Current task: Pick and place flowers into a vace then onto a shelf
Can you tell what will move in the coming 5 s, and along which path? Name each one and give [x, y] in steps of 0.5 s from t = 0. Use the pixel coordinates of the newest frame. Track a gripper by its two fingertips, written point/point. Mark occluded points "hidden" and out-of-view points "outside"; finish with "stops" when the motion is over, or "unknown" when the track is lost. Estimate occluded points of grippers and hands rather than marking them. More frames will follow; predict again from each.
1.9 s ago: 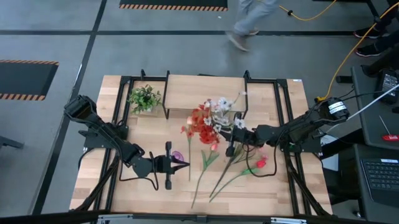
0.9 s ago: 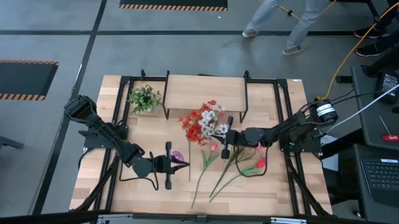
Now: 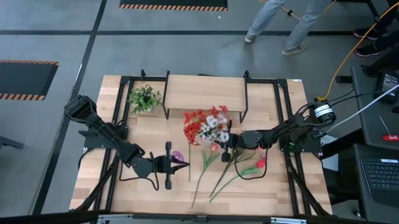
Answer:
white flower bunch: [212, 131] [212, 133] [211, 136] [211, 136] [209, 136] stops

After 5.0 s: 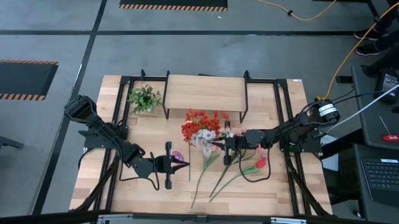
robot's left gripper: [190, 164]/[190, 164] [190, 164]/[190, 164] [190, 164]/[190, 164] [189, 164]/[189, 164] [189, 164]/[189, 164] [189, 163]/[189, 164] [189, 163]/[189, 164] [189, 163]/[189, 164] [189, 162]/[189, 162] [178, 147]/[178, 147] [176, 136]/[176, 136]
robot's right gripper: [207, 142]/[207, 141] [207, 141]/[207, 141] [207, 143]/[207, 138] [210, 145]/[211, 137] [212, 147]/[212, 139] [214, 148]/[214, 140] [221, 150]/[222, 142] [225, 147]/[225, 140] [225, 147]/[225, 139] [223, 142]/[223, 135] [223, 138]/[223, 131]

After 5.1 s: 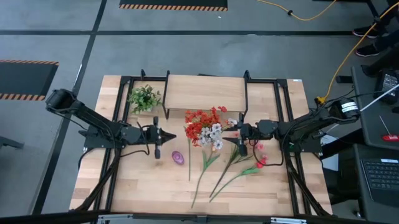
white flower bunch: [212, 134] [212, 134] [212, 134] [212, 134] [212, 134] [212, 134] [212, 134] [212, 133] [222, 130] [232, 119] [228, 99]
red flower bunch: [202, 126] [202, 126] [202, 126] [202, 126] [202, 126] [202, 126] [202, 126] [202, 126] [210, 121] [219, 108] [218, 88]
clear glass vase: [206, 139] [206, 139] [206, 139] [206, 139] [206, 139] [206, 139] [206, 139] [206, 139] [211, 136] [218, 126] [220, 109]
robot's right gripper: [223, 138]/[223, 131] [223, 136]/[223, 132] [223, 136]/[223, 132] [222, 140]/[223, 127] [219, 141]/[219, 129] [211, 143]/[212, 131] [205, 143]/[205, 131] [204, 140]/[205, 131] [206, 136]/[206, 129] [213, 123]/[213, 115] [210, 107]/[211, 99]

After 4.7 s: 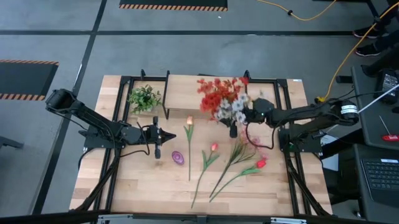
white flower bunch: [231, 111] [226, 91] [229, 81] [238, 79] [246, 76] [246, 74] [241, 73] stops
red flower bunch: [219, 100] [217, 80] [221, 71] [230, 68] [239, 66] [239, 65] [235, 65] stops
clear glass vase: [219, 119] [220, 102] [223, 94] [228, 91] [233, 89] [235, 90] [233, 91] stops
robot's right gripper: [213, 117]/[213, 109] [213, 97]/[215, 90] [220, 85]/[223, 78] [227, 80]/[230, 74] [227, 83]/[229, 77] [232, 85]/[234, 79] [230, 86]/[233, 80] [230, 88]/[233, 81] stops

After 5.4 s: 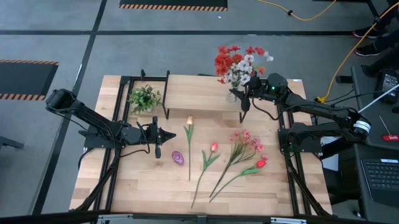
robot's left gripper: [176, 135]/[176, 135] [176, 135]/[176, 135] [176, 135]/[176, 135] [176, 135]/[176, 135] [176, 135]/[176, 135] [177, 137]/[177, 137] [192, 145]/[192, 145] [211, 157]/[211, 157] [204, 155]/[204, 156] [198, 142]/[199, 145] [191, 131]/[195, 135]
robot's right gripper: [229, 90]/[232, 83] [228, 93]/[233, 81] [232, 91]/[237, 79] [240, 95]/[245, 83] [241, 106]/[242, 101] [239, 117]/[239, 117] [238, 125]/[238, 125] [238, 133]/[238, 133] [239, 141]/[239, 140] stops

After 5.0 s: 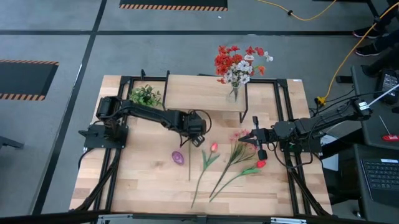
peach tulip: [190, 144] [190, 144] [190, 144] [190, 144] [190, 144] [189, 145] [188, 145] [191, 142] [196, 138] [191, 136] [186, 138]
small purple vase: [178, 157] [178, 157] [178, 157] [178, 157] [178, 157] [178, 157] [178, 157] [171, 155] [161, 151] [156, 150] [158, 153]
robot's left gripper: [191, 131]/[195, 135] [184, 131]/[189, 134] [186, 134]/[190, 137] [187, 134]/[192, 137] [188, 135]/[192, 138] [188, 136]/[192, 139] [187, 138]/[190, 141] [194, 140]/[195, 140] [205, 141]/[205, 141] [199, 133]/[199, 134] [192, 133]/[192, 134]

